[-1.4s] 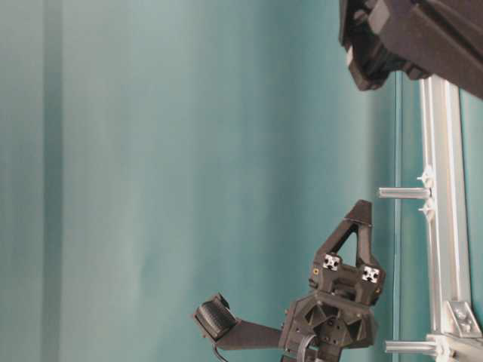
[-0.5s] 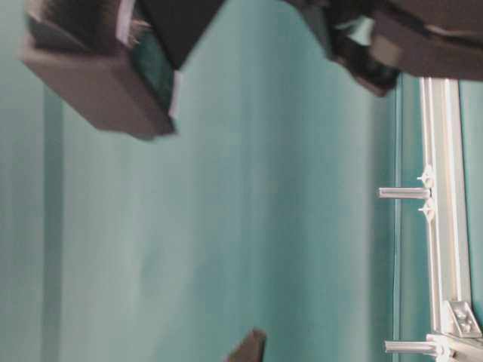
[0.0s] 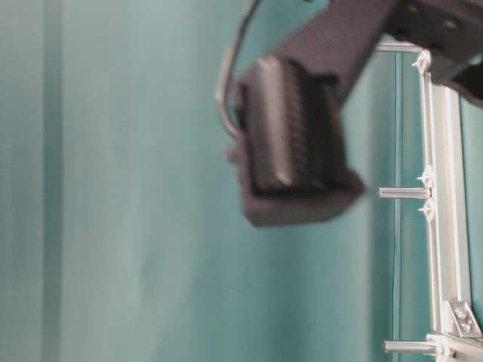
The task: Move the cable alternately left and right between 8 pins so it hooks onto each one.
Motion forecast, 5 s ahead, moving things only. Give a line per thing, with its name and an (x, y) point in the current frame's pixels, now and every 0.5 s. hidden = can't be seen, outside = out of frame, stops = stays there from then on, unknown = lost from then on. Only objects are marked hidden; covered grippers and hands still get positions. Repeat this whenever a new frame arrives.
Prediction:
robot's right gripper: outside outside outside outside (452, 93) (450, 180) (478, 224) outside outside outside outside

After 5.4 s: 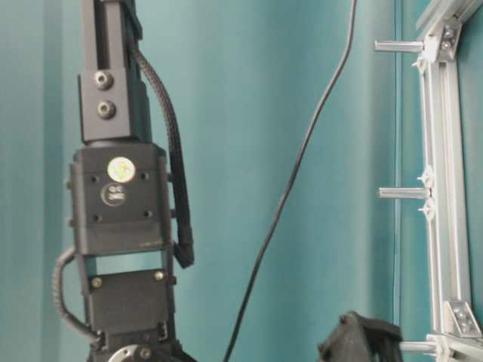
white flat cable: hidden hidden (476, 327) (463, 298) (457, 326) (438, 348) hidden (392, 354) (395, 345) (400, 333) (407, 327)
robot's right gripper: outside outside outside (420, 311) (408, 333) outside outside outside (356, 335) (368, 336) (370, 314)

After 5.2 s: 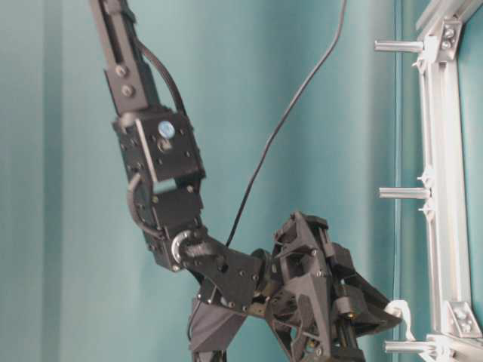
white flat cable: (408, 326) (435, 311) (425, 266) (410, 230) (394, 204) (391, 196) (398, 196) (406, 198) (398, 200) (416, 195) (417, 192)
robot's right gripper: (371, 317) (411, 295) (394, 189) (369, 113) (342, 68) (334, 54) (346, 49) (359, 51) (359, 55) (375, 41) (403, 25)

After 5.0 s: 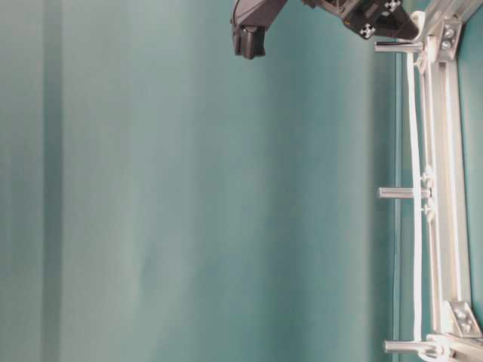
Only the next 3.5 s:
robot's right gripper: (403, 25) (406, 23) (408, 22) (403, 18) outside outside outside outside

